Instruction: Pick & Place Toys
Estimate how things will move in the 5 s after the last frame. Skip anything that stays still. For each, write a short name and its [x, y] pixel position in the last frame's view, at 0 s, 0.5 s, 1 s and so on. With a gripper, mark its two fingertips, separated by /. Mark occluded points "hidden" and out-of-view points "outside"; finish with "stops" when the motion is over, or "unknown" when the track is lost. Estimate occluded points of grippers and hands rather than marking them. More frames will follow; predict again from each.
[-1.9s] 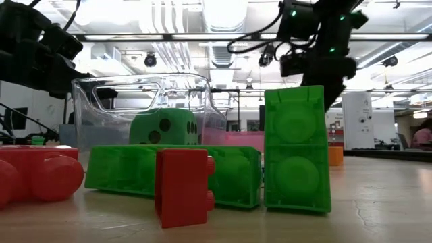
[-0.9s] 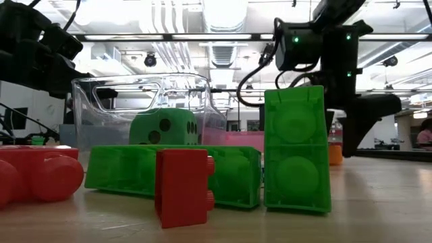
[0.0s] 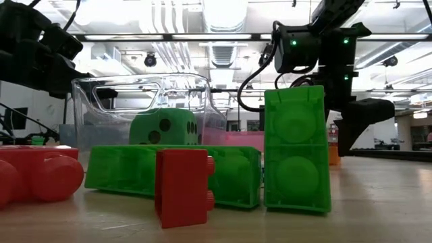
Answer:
orange block: [329, 156] [331, 156] [343, 157] [305, 119] [267, 81] [232, 45] [232, 70] [249, 102] [263, 117] [270, 123] [274, 129]
robot's right gripper: [341, 156]/[318, 145] [345, 166]/[320, 155] [340, 162]/[331, 158] [339, 144]/[331, 142] [268, 88]/[262, 91] [225, 41]/[223, 45] [223, 70]/[224, 71] [244, 106]/[248, 106] [261, 120]/[265, 118] [268, 127]/[271, 125] [274, 132]/[278, 130]

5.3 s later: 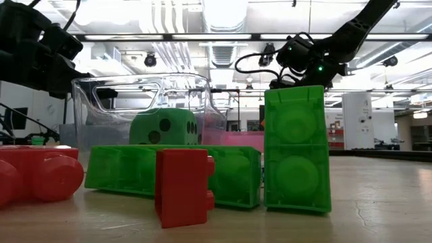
robot's right gripper: [275, 133]/[278, 131] [272, 134]/[281, 130] [243, 105]/[251, 107] [245, 90]/[250, 99] [270, 105]/[283, 111] [285, 148]/[303, 147] [282, 161]/[300, 159] [279, 157]/[298, 155] [270, 155]/[289, 154] [269, 161]/[279, 160] [273, 150]/[282, 149]

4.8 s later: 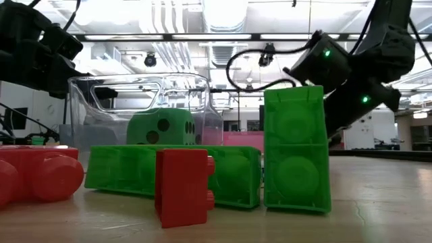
small yellow toy: hidden hidden [265, 100] [248, 47] [240, 74] hidden hidden hidden hidden hidden hidden
robot's right gripper: [270, 158]/[279, 157] [275, 142]/[282, 140] [253, 100]/[258, 103] [233, 35]/[233, 44] [223, 66]/[225, 71] [237, 88]/[244, 89] [255, 119]/[263, 118] [256, 124]/[267, 122] [241, 115]/[251, 116] [232, 25]/[235, 37] outside

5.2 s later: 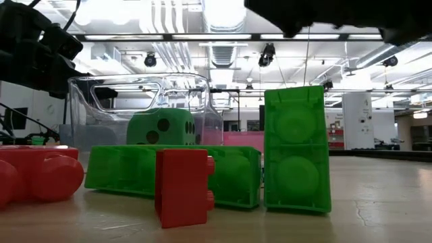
robot's left gripper: [116, 96]/[104, 89] [116, 96]/[104, 89] [116, 95]/[103, 90] [115, 98]/[105, 86] [119, 84]/[110, 65] [115, 98]/[108, 81] [121, 73]/[110, 58] [123, 62]/[114, 50] [122, 76]/[114, 67] [123, 78]/[117, 72] [122, 55]/[109, 44]
robot's right gripper: outside/[244, 4] [292, 26]/[285, 39] [291, 36]/[284, 50] [265, 45]/[261, 57] [253, 53]/[251, 63] [253, 55]/[251, 65] [252, 61]/[251, 69] [236, 56]/[239, 62] [221, 86]/[226, 88] [220, 92]/[226, 93] [221, 56]/[224, 64]

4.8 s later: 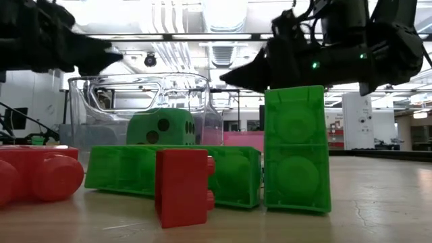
robot's left gripper: [122, 56]/[110, 45] [122, 63]/[111, 54] [121, 72]/[112, 62] [113, 67]/[105, 55] [114, 73]/[107, 61] [114, 73]/[107, 62] stops
robot's right gripper: [220, 77]/[225, 81] [244, 51]/[244, 60] [252, 58]/[251, 66] [251, 54]/[251, 62] [251, 82]/[253, 85] [249, 127]/[254, 124] [239, 113]/[247, 108] [258, 128]/[261, 119] [262, 151]/[263, 143] [258, 155]/[257, 152] [265, 161]/[264, 161]

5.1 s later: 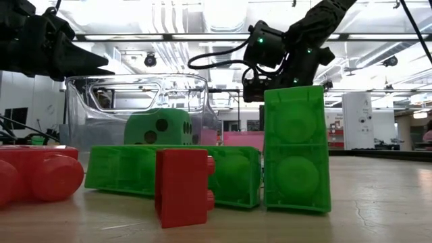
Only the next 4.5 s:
wooden cube: hidden hidden hidden hidden hidden hidden hidden [271, 144] [259, 128] [246, 111]
robot's right gripper: [273, 167]/[270, 166] [295, 170]/[290, 168] [299, 154]/[294, 153] [303, 150]/[297, 150] [296, 151]/[290, 152] [293, 171]/[289, 163] [283, 166]/[285, 158] [277, 164]/[281, 158] [279, 161]/[280, 160] [263, 141]/[264, 141]

